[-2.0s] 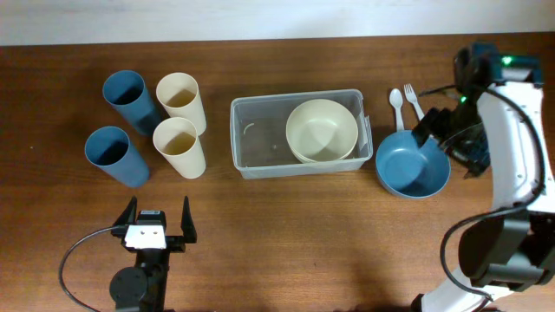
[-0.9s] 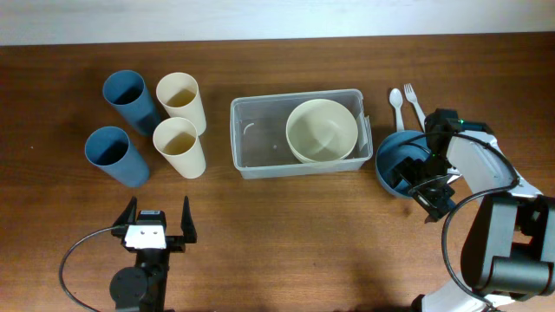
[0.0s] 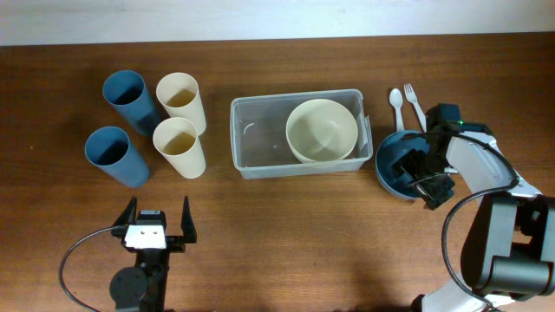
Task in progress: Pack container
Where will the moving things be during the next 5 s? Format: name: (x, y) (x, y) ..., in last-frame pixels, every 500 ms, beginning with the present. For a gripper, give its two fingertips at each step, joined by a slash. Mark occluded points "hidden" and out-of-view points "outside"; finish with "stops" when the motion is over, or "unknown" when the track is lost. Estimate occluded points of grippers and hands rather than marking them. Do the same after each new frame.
blue bowl: (413, 165) (410, 163) (406, 160) (398, 157) (408, 158) (409, 154) (407, 151) stops
white plastic spoon: (398, 116) (398, 116) (398, 115) (398, 111) (398, 111) (398, 108) stops
robot's right gripper: (399, 179)/(423, 205) (401, 179)/(423, 203) (405, 184)/(417, 197) (413, 186)/(413, 186) (425, 189)/(425, 189) (441, 162)/(441, 162) (439, 159)/(445, 167) (425, 167)/(435, 179) (421, 169)/(431, 183) (418, 175)/(424, 182) (421, 175)/(421, 175)

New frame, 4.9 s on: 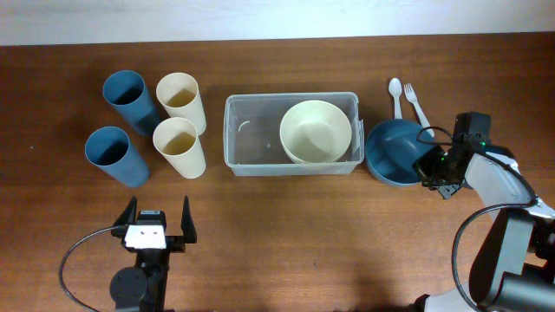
blue bowl: (401, 153) (409, 142) (423, 125) (404, 98) (339, 100) (322, 114) (323, 112) (319, 115) (318, 118) (315, 129) (314, 129)
robot's right gripper: (421, 177)/(421, 177) (426, 167)/(426, 167) (439, 156)/(439, 156) (421, 123)/(421, 123) (365, 118)/(365, 118) (350, 129)/(350, 129) (352, 126)/(352, 126) (347, 129)/(347, 129) (346, 129)/(349, 130) (345, 128)/(350, 131) (345, 133)/(345, 133)

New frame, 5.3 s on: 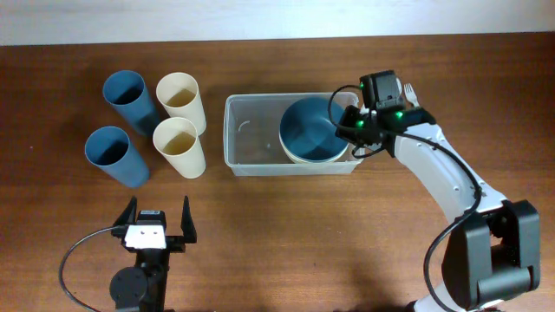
robot's left gripper: (137, 198)/(184, 197) (137, 198)/(184, 197) (137, 198)/(184, 197) (135, 197)/(183, 196) (149, 188)/(197, 196) (152, 151)/(204, 175) (165, 133)/(209, 150) (174, 126)/(217, 133) (124, 131)/(172, 117) (54, 183)/(95, 145) (57, 180)/(93, 142)
robot's right gripper: (345, 130)/(346, 130) (373, 80)/(412, 100) (470, 100)/(506, 132) (457, 124)/(491, 154) stops

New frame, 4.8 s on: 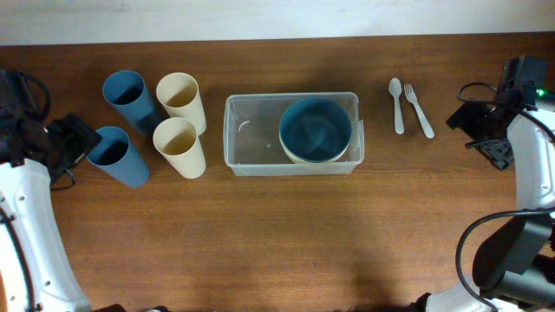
blue cup: (117, 156) (117, 156) (117, 156) (117, 156) (117, 156) (117, 156) (117, 156) (115, 154) (111, 150) (93, 116) (84, 80)
robot's left gripper: (50, 183)/(88, 143) (71, 182)/(106, 148) (80, 186)/(114, 154) (90, 181)/(112, 160) (95, 182)/(115, 164) (96, 182)/(114, 166) (100, 180)/(110, 170) (103, 170)/(103, 170) (100, 166)/(100, 166) (85, 139)/(85, 139) (40, 107)/(41, 106)

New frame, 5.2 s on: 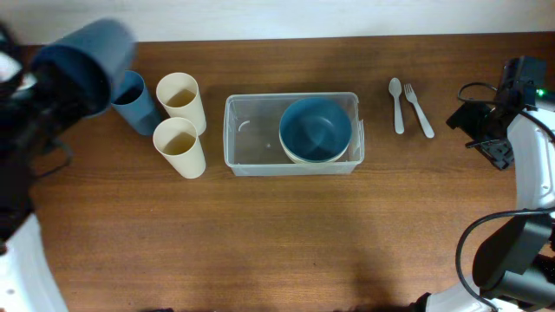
blue cup: (83, 66) (145, 70) (206, 74) (254, 79) (252, 87) (250, 94) (250, 100) (251, 105) (250, 109) stops
robot's left gripper: (75, 81)/(76, 80) (188, 46)/(189, 45) (223, 70)/(223, 70) (239, 90)/(240, 90) (234, 98)/(235, 98) (232, 100)/(233, 100) (234, 108)/(235, 108) (235, 110)/(235, 110) (234, 111)/(234, 111) stops

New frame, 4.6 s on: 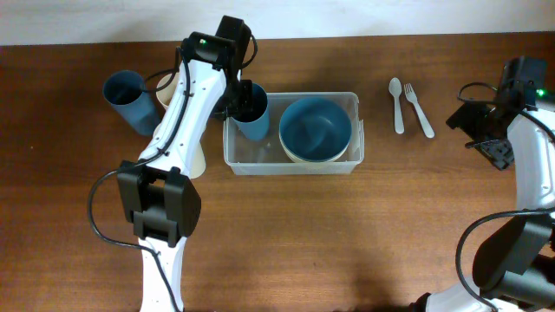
robot's left gripper: (233, 113)/(234, 113) (234, 116)/(234, 116) (227, 117)/(242, 116) (225, 107)/(245, 106) (218, 76)/(241, 75) (114, 62)/(159, 44) (73, 102)/(114, 74) (78, 111)/(114, 84) (89, 112)/(123, 85) (100, 129)/(133, 103) (106, 129)/(133, 109)

